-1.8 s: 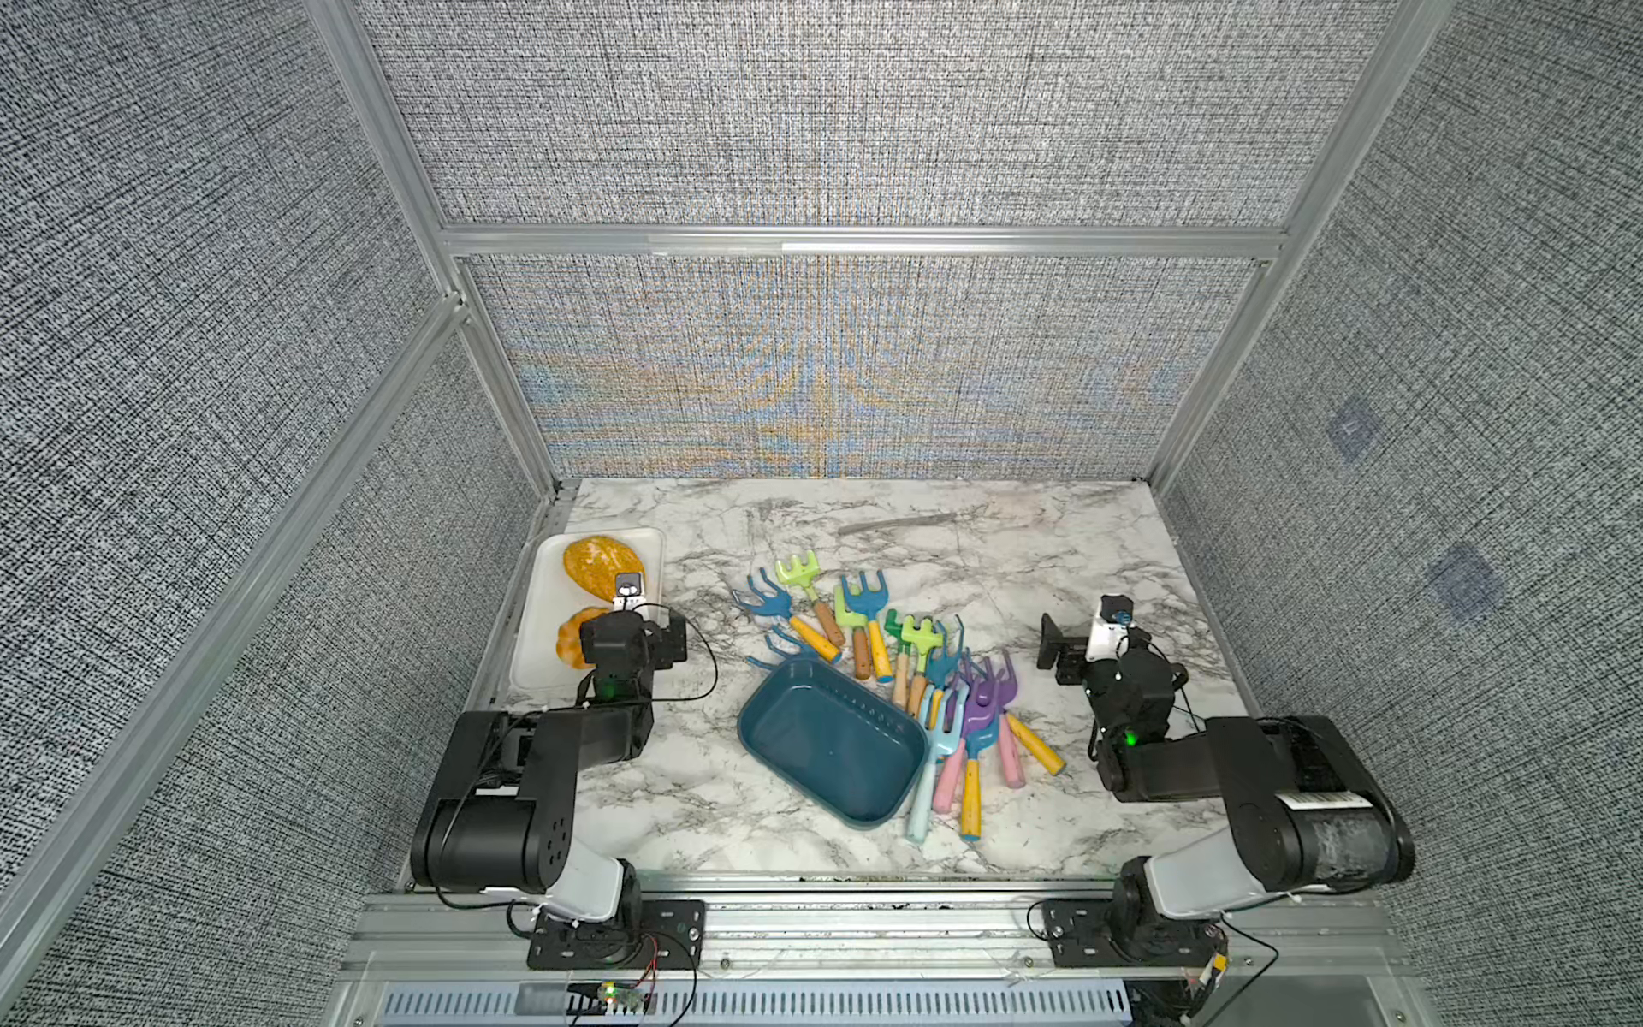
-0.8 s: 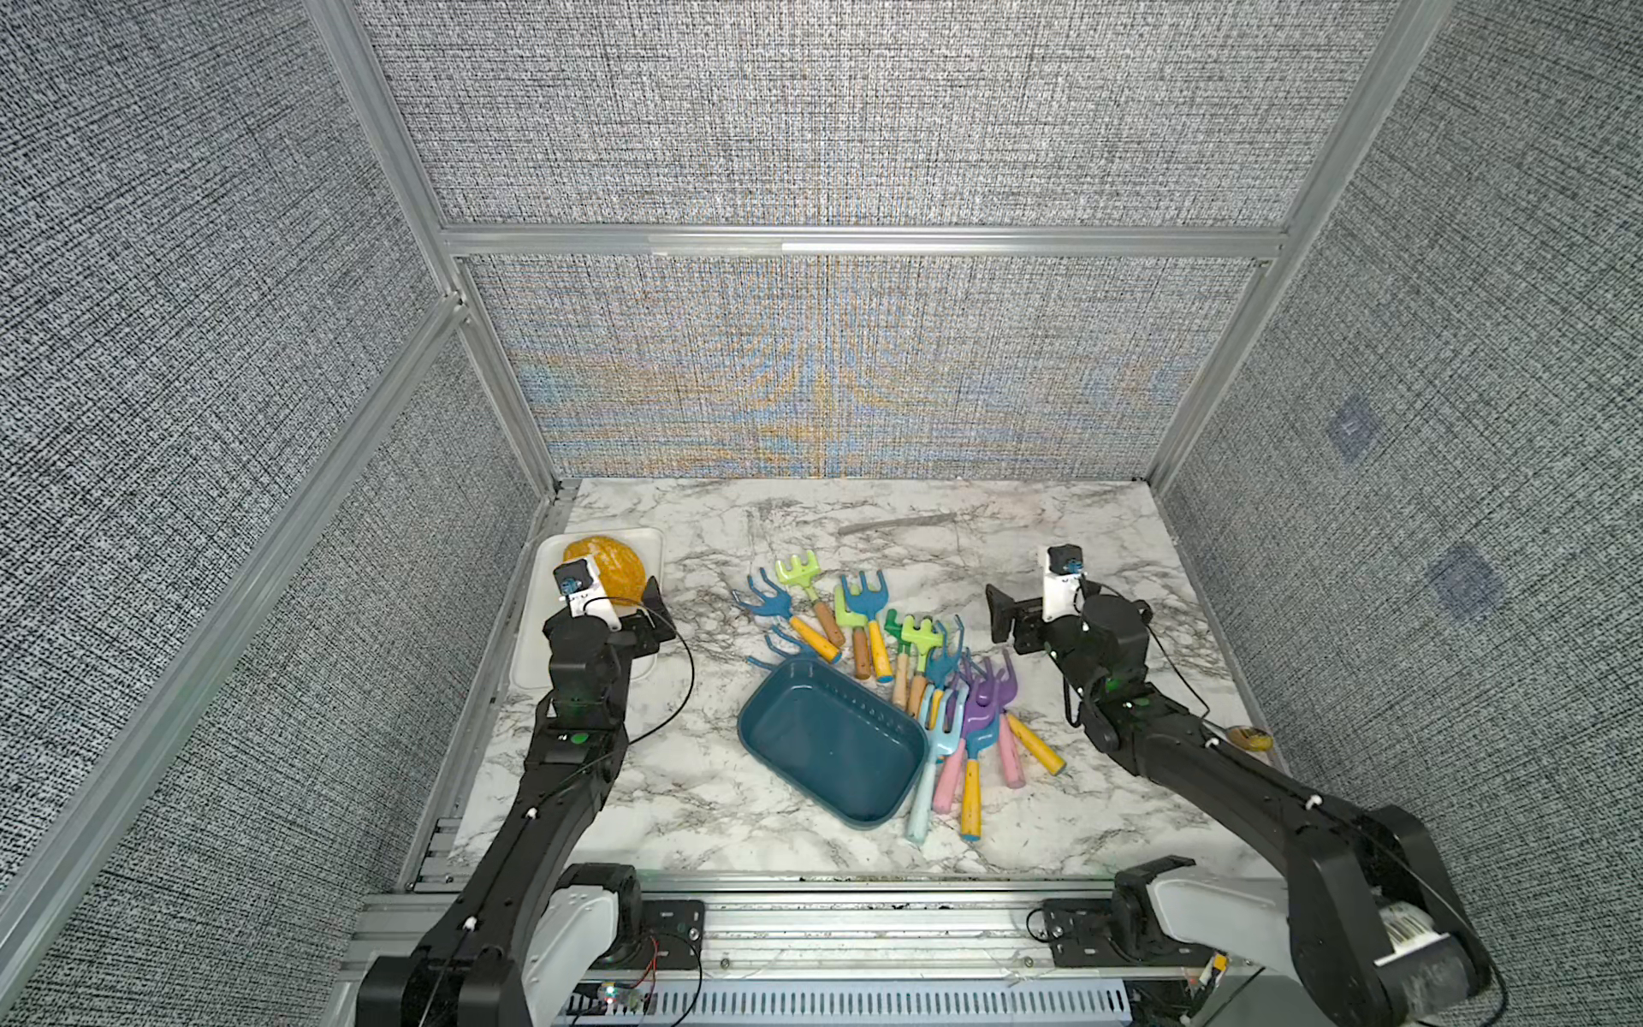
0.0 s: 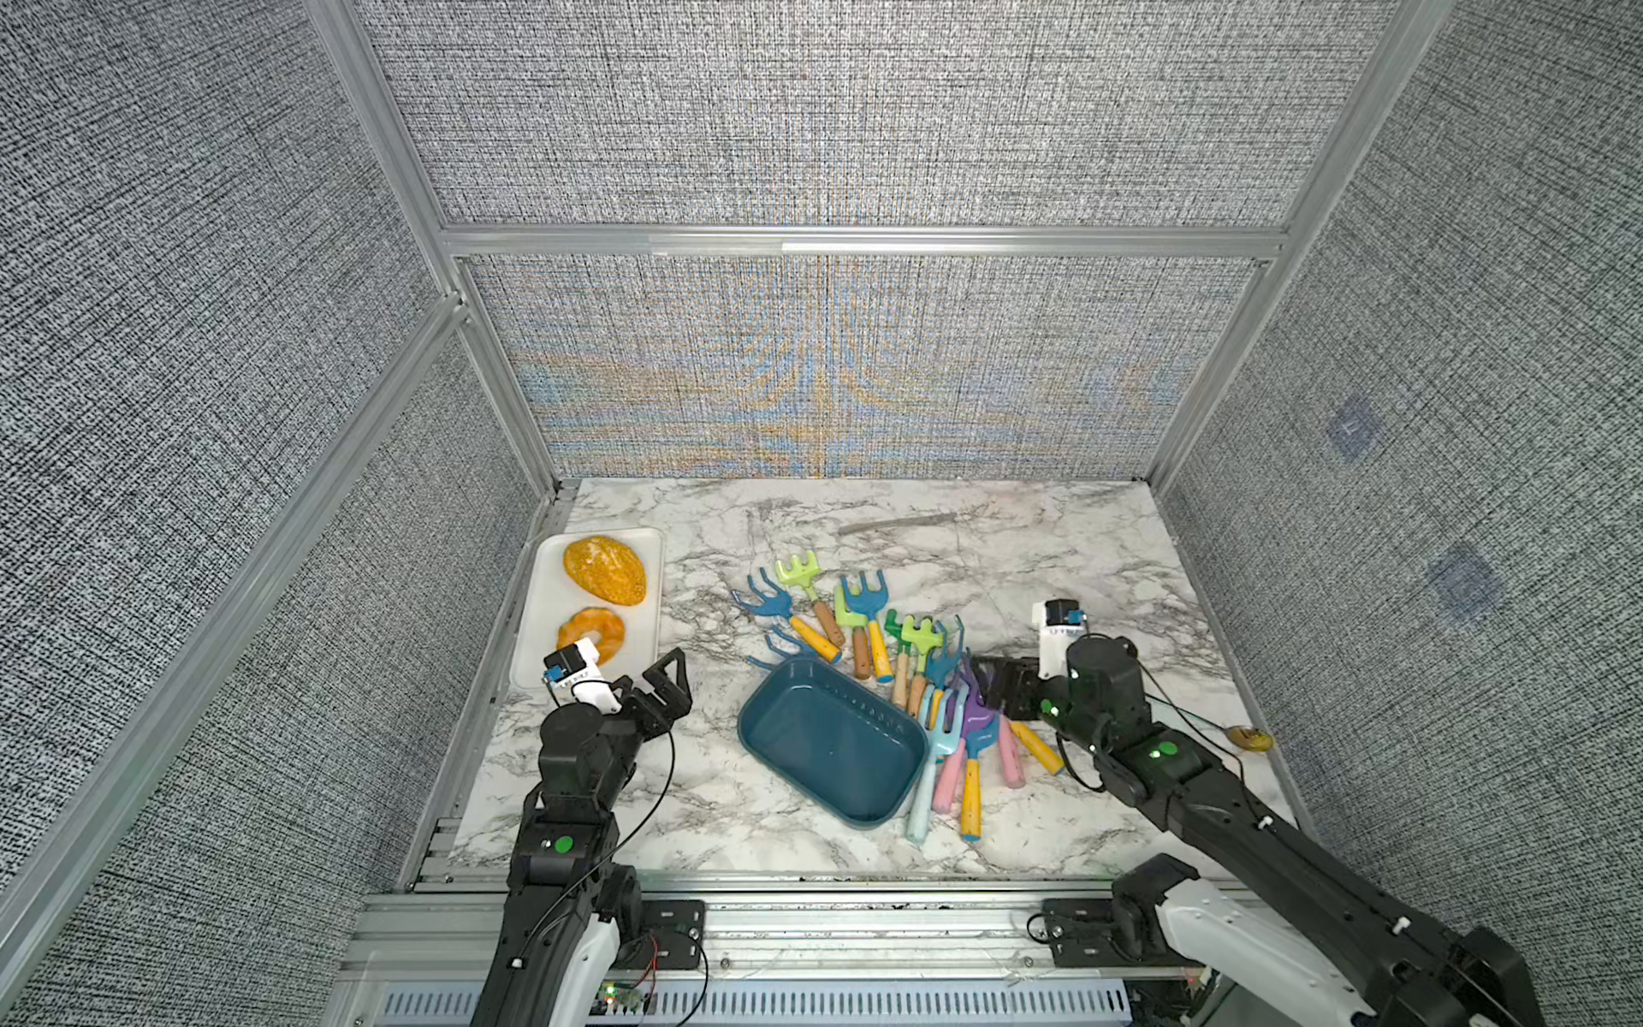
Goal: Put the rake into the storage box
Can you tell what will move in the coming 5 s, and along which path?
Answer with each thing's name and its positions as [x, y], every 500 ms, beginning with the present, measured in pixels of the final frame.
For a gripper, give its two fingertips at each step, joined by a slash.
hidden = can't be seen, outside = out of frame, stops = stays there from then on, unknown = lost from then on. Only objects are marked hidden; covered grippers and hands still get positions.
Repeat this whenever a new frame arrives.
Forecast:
pale blue garden fork: [932, 765] [932, 765] [932, 765] [932, 765] [932, 765] [932, 765] [934, 766] [916, 758] [865, 735] [822, 716] [811, 712]
robot's left gripper: [630, 676]/[680, 652] [651, 680]/[697, 647] [680, 679]/[730, 652] [684, 775]/[736, 746] [717, 776]/[757, 755] [760, 686]/[789, 676] [741, 657]/[786, 647] [723, 661]/[772, 654] [703, 661]/[752, 652] stops
robot's right gripper: [971, 661]/[1017, 662] [940, 749]/[977, 746] [881, 731]/[923, 719] [856, 718]/[894, 700] [827, 747]/[858, 728] [905, 745]/[938, 739] [916, 775]/[943, 773] [927, 774]/[939, 773] [884, 734]/[897, 733] [814, 740]/[826, 739] [787, 741]/[803, 743]

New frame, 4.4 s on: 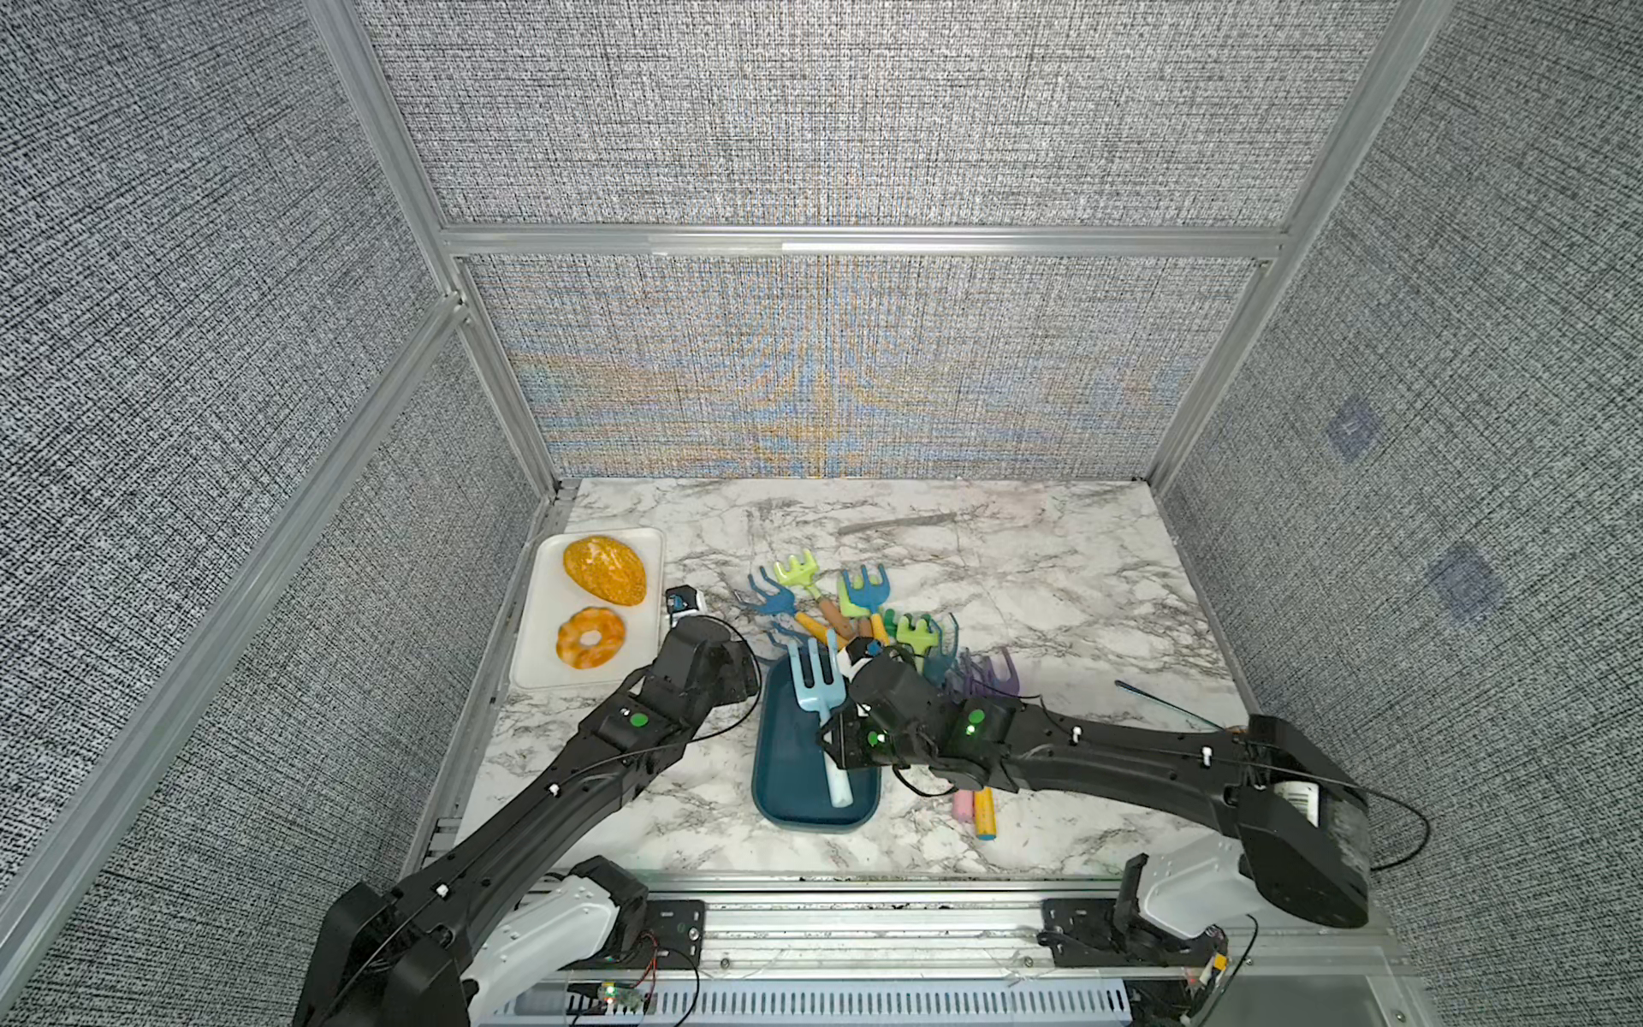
blue fork with yellow handle: [937, 680] [937, 680] [937, 680] [937, 680] [938, 680] [943, 677] [950, 667] [957, 658] [958, 660] [937, 674] [863, 701]
robot's left gripper: [697, 659]/[747, 650] [696, 661]/[746, 651] [703, 663]/[754, 654] [719, 663]/[768, 657] [753, 711]/[784, 710] [777, 731]/[813, 734] [782, 734]/[814, 738] [805, 726]/[818, 728] [788, 753]/[802, 755] [782, 746]/[813, 750] [742, 725]/[784, 728]
robot's right gripper: [817, 737]/[829, 736] [798, 745]/[810, 746] [799, 725]/[836, 727] [882, 730]/[920, 728] [937, 732]/[966, 733] [929, 722]/[953, 722] [936, 720]/[949, 720] [943, 699]/[958, 700] [955, 704]/[970, 705] [929, 727]/[943, 726] [856, 742]/[870, 740]

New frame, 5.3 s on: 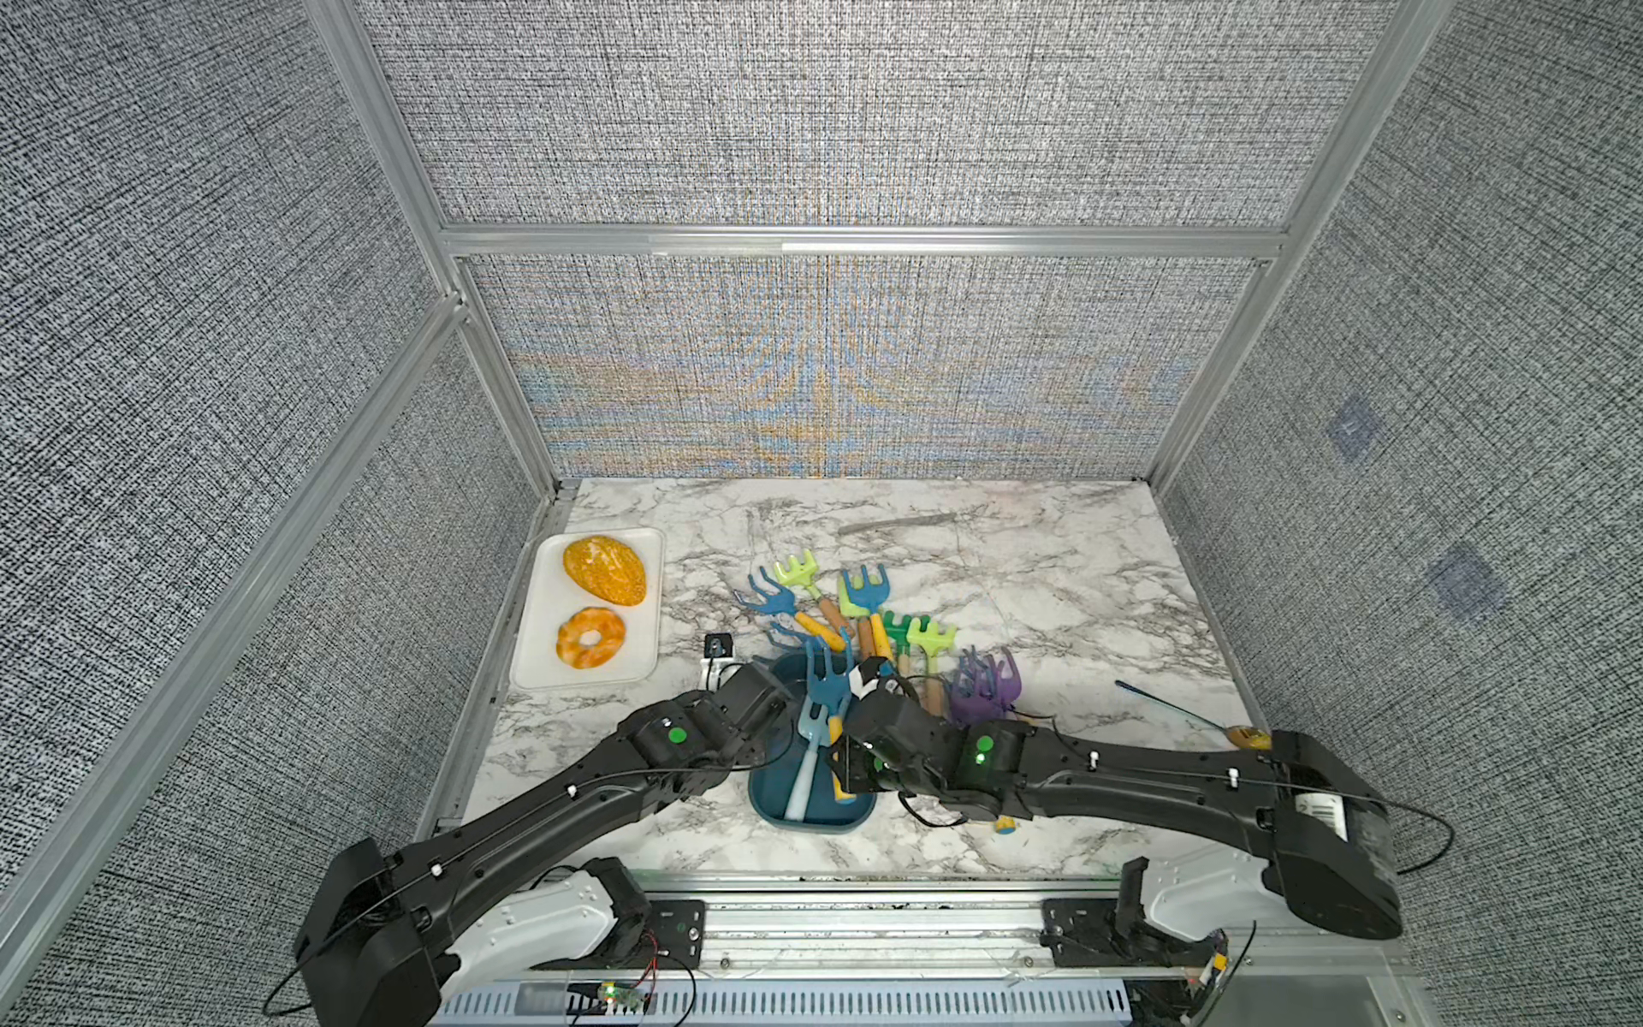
purple fork with pink handle: [968, 727] [968, 727] [968, 727] [968, 727] [968, 727] [961, 724] [926, 712] [847, 721] [811, 731] stops
robot's left gripper: [708, 722]/[754, 720] [706, 716]/[754, 714] [722, 692]/[777, 691] [755, 636]/[802, 634] [754, 666]/[800, 664] [739, 678]/[786, 675] [719, 685]/[767, 680] [690, 696]/[741, 689] [687, 701]/[738, 694] [700, 706]/[751, 700] [714, 711]/[765, 705]
robot's right gripper: [827, 755]/[841, 755] [812, 763]/[838, 763] [843, 725]/[886, 725] [918, 700]/[978, 706] [947, 750]/[982, 754] [942, 756]/[965, 759] [927, 734]/[940, 735] [829, 746]/[841, 745] [795, 753]/[807, 754] [778, 738]/[808, 743] [799, 725]/[833, 722]

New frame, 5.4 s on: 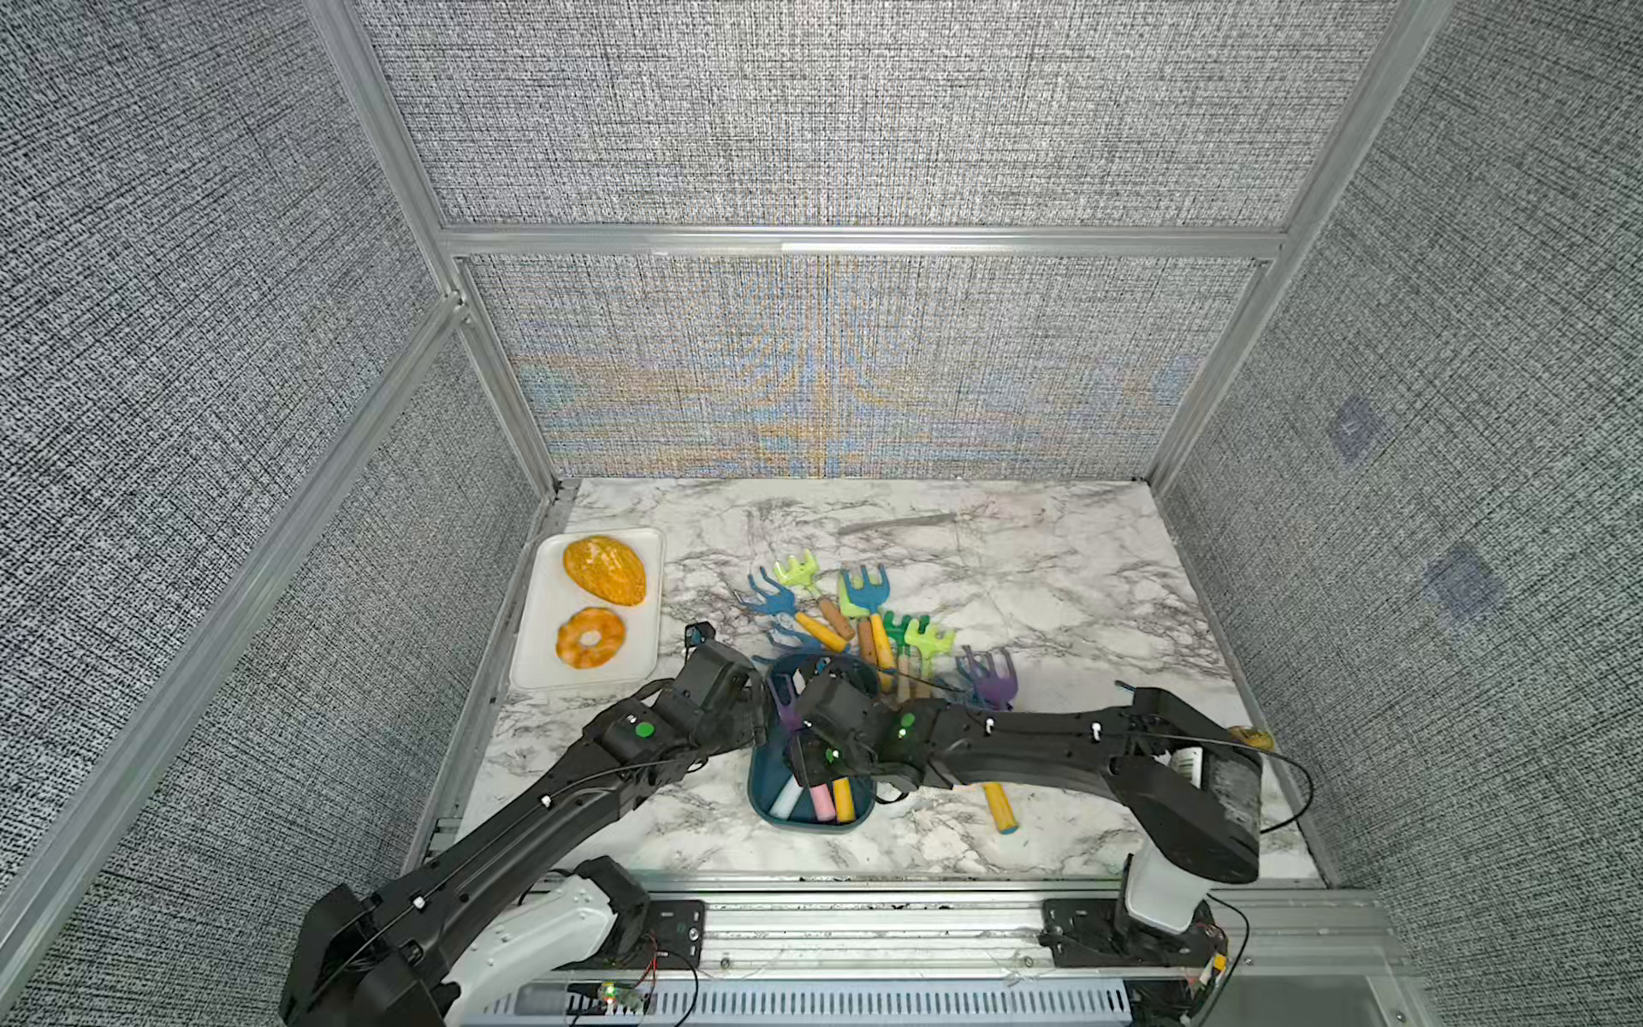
blue fork with yellow handle: [983, 757] [983, 757] [983, 757] [983, 757] [983, 757] [983, 757] [983, 757] [983, 757] [980, 759] [965, 754] [944, 745]
purple fork with pink handle: [1004, 711] [1004, 711] [1004, 711] [1004, 711] [1004, 711] [1004, 711] [1004, 711] [1004, 711] [1005, 711] [1024, 714] [1053, 720]
blue fork with yellow handle: [1017, 716] [1017, 716] [1017, 716] [1017, 716] [1017, 716] [1017, 716] [1017, 716] [1017, 716] [1018, 718] [1035, 721] [1060, 724]
robot's left gripper: [710, 715]/[761, 708] [701, 718]/[752, 710] [694, 713]/[746, 705] [693, 716]/[746, 709] [695, 719]/[748, 712] [719, 716]/[771, 713] [797, 722]/[848, 728] [909, 750]/[963, 762] [957, 767]/[1007, 778] [958, 769]/[979, 775] [961, 756]/[974, 760]
robot's right gripper: [784, 757]/[813, 748] [797, 757]/[807, 754] [811, 754]/[823, 754] [790, 763]/[801, 766] [786, 768]/[804, 772] [799, 732]/[850, 739] [949, 710]/[1002, 728] [1046, 688]/[1103, 728] [1069, 681]/[1125, 726] stops

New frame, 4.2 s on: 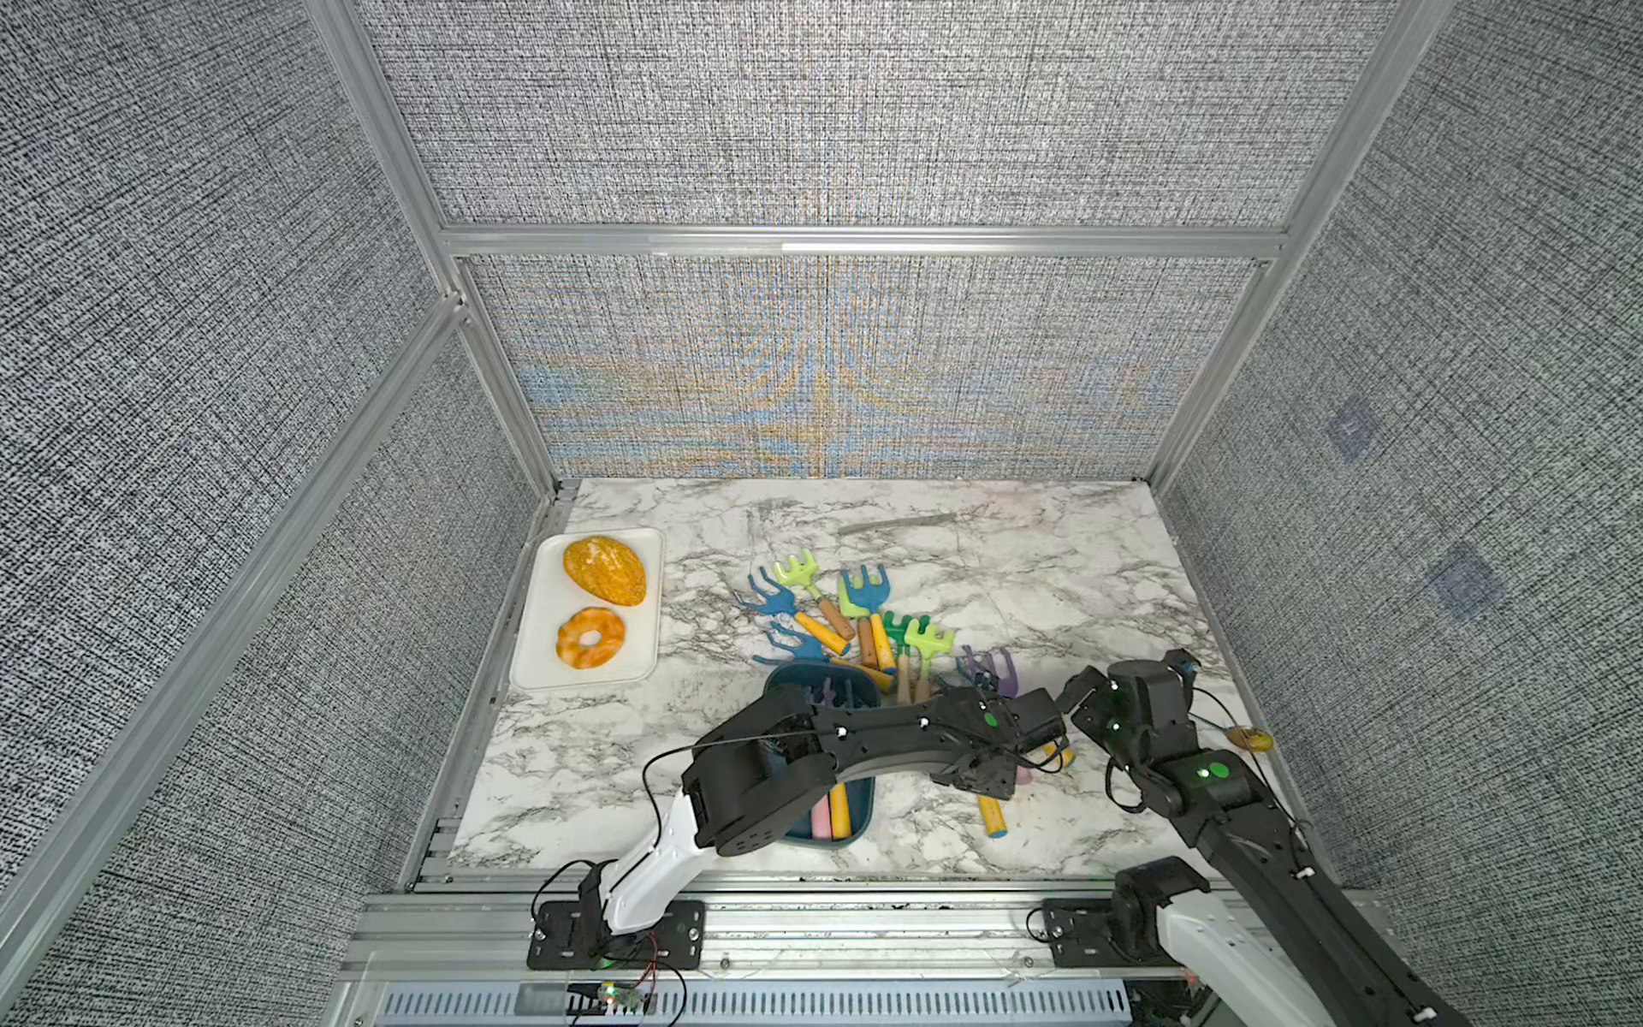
blue fork with yellow handle: [978, 760] [957, 750] [935, 741] [870, 738] [819, 743] [808, 750] [806, 757] stops
purple fork with pink handle: [1006, 711] [1035, 717] [1064, 722] [1076, 724] [1076, 724] [1076, 724] [1076, 724] [1076, 724] hidden hidden [1047, 716]
blue fork with yellow handle: [1019, 719] [1045, 722] [1070, 725] [1081, 727] [1081, 727] [1081, 727] [1081, 727] [1081, 727] hidden hidden hidden
robot's left gripper: [958, 770]/[996, 779] [962, 769]/[971, 771] [947, 749]/[960, 753] [844, 752]/[857, 757] [795, 752]/[808, 756] [793, 752]/[806, 755] [774, 751]/[797, 756] [743, 740]/[792, 748] [725, 760]/[769, 761] stops
robot's right gripper: [1071, 681]/[1126, 726] [1067, 680]/[1122, 724] [1062, 677]/[1116, 721] [1047, 683]/[1101, 723] [1022, 684]/[1073, 712] [1017, 689]/[1069, 716] [1021, 693]/[1073, 723] [1037, 711]/[1088, 748] [1037, 734]/[1084, 765] [998, 741]/[1033, 754] [1020, 733]/[1046, 745]

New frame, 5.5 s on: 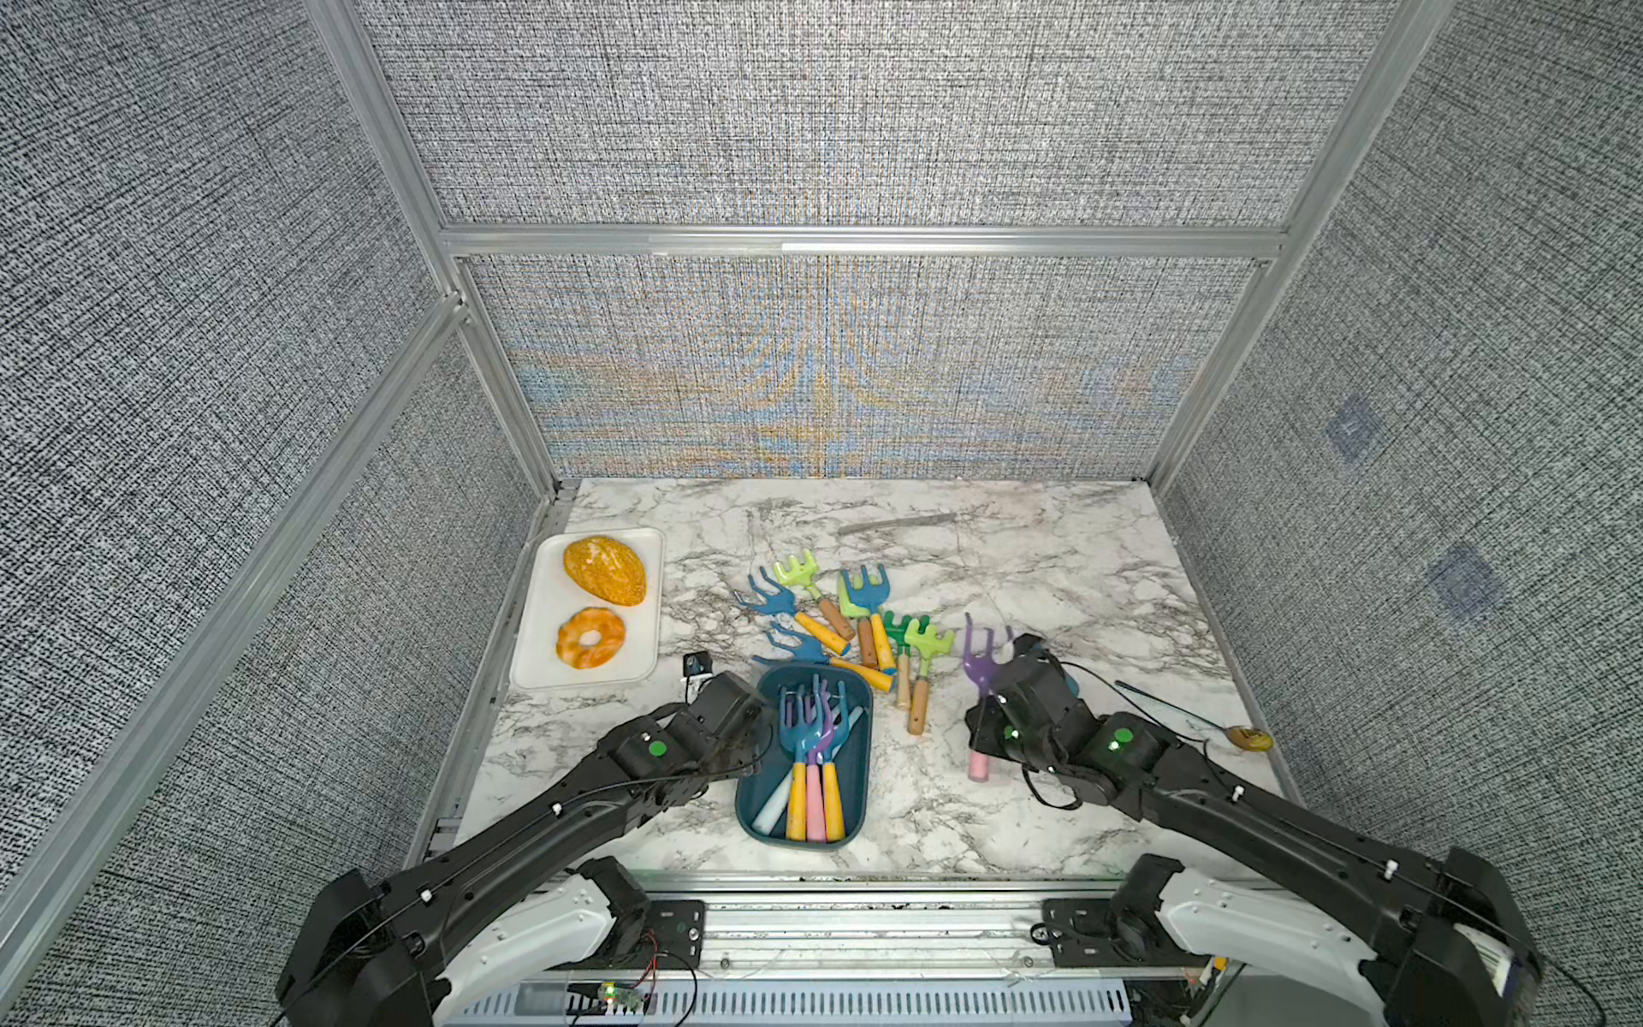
purple fork with pink handle: [981, 693] [854, 734] [827, 749] stops
blue fork with yellow handle: [1076, 709] [1076, 709] [1076, 709] [1076, 709] [1076, 709] [1076, 709] [1075, 709] [1067, 710] [1043, 712] [1028, 706] [1001, 709]
robot's left gripper: [699, 746]/[750, 738] [668, 743]/[738, 730] [658, 747]/[729, 732] [659, 749]/[729, 734] [668, 727]/[739, 715] [720, 671]/[789, 664] [722, 690]/[790, 683] [713, 705]/[781, 699] [713, 706]/[781, 701] [703, 717]/[771, 709] [684, 728]/[753, 715]
robot's right gripper: [966, 717]/[979, 720] [821, 764]/[834, 764] [815, 772]/[829, 774] [812, 764]/[827, 766] [806, 730]/[862, 737] [926, 684]/[987, 699] [1062, 670]/[1121, 707] [1039, 694]/[1092, 726] [1034, 718]/[1064, 733] [1021, 716]/[1049, 727] [986, 721]/[996, 724]

